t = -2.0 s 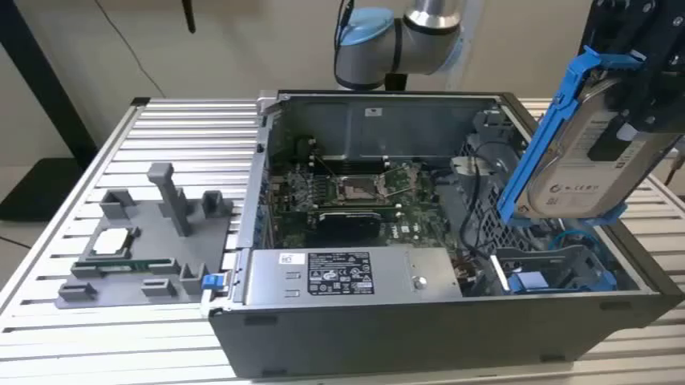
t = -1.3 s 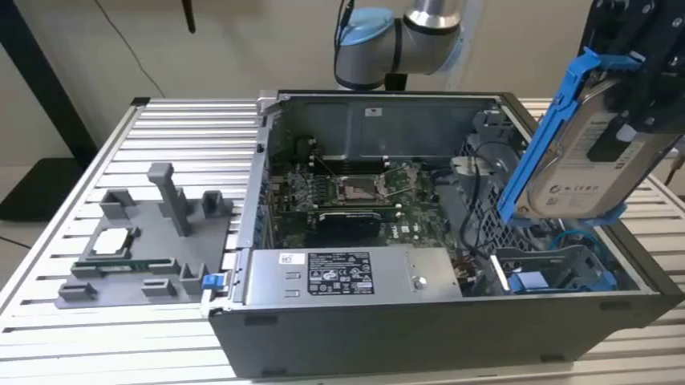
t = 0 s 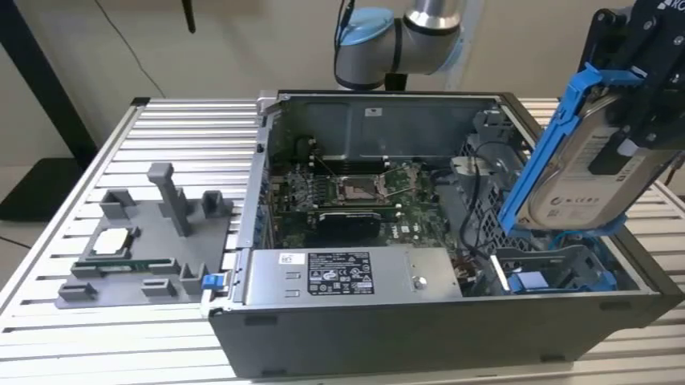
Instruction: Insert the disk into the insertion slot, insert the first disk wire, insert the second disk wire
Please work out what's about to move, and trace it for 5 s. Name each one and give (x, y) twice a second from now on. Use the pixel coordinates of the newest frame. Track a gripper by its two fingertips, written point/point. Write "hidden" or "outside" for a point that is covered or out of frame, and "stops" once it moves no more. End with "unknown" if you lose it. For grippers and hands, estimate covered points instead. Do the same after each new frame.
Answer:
hard disk in blue caddy: (591, 159) (592, 168) (591, 175) (591, 181) (590, 185) (589, 189) (589, 194) (587, 197) (586, 200) stops
gripper: (592, 163)/(592, 163) (593, 171)/(593, 171) (593, 177)/(593, 177) (593, 183)/(593, 183) (591, 189)/(591, 189) (592, 192)/(592, 192) (594, 195)/(594, 195) (593, 198)/(593, 198) (592, 200)/(592, 200) stops

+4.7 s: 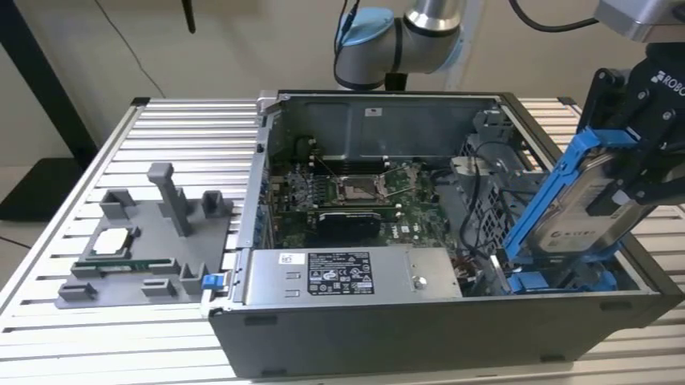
hard disk in blue caddy: (584, 203) (582, 204) (580, 206) (579, 207) (577, 210) (576, 212) (575, 214) (573, 217) (572, 219) (569, 222) (566, 226)
gripper: (589, 201)/(589, 201) (587, 201)/(587, 201) (585, 202)/(585, 202) (583, 204)/(583, 204) (581, 206)/(581, 206) (580, 208)/(580, 208) (579, 210)/(579, 210) (578, 213)/(578, 213) (576, 215)/(576, 215) (574, 218)/(574, 218) (571, 223)/(571, 223)

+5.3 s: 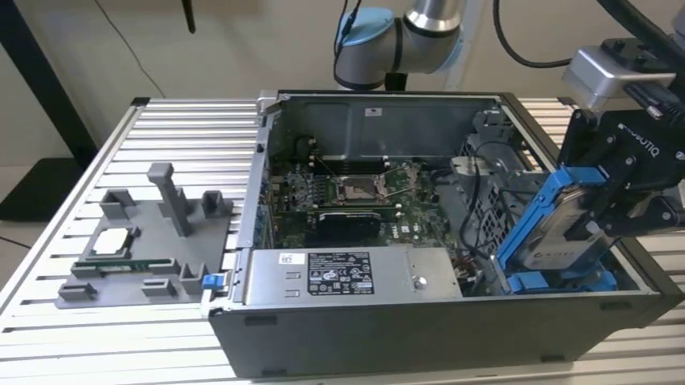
hard disk in blue caddy: (564, 229) (561, 233) (556, 241) (546, 257) (539, 269) (534, 277) (529, 285) (526, 291) stops
gripper: (569, 225)/(569, 225) (566, 229)/(566, 229) (565, 230)/(565, 230) (554, 198)/(591, 255) (552, 191)/(597, 259) (555, 185)/(601, 254) (557, 179)/(604, 247) (552, 172)/(597, 237) (547, 166)/(591, 229) stops

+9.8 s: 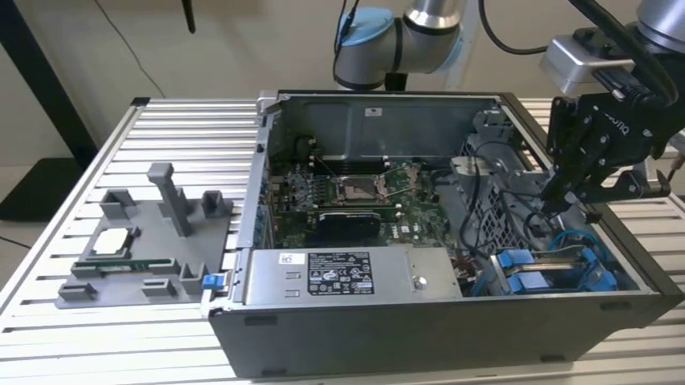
gripper: (539, 166)/(582, 227) (552, 203)/(552, 203) (552, 203)/(552, 203) (551, 204)/(551, 204) (551, 206)/(551, 206) (552, 209)/(552, 209) (555, 214)/(555, 214) (556, 216)/(556, 216) stops

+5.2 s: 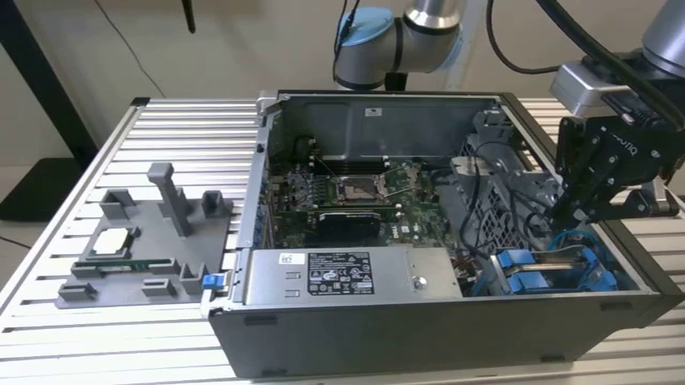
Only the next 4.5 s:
gripper: (562, 220)/(562, 220) (564, 223)/(564, 223) (566, 227)/(566, 227) (567, 231)/(567, 231) (569, 236)/(569, 236) (570, 240)/(570, 240) stops

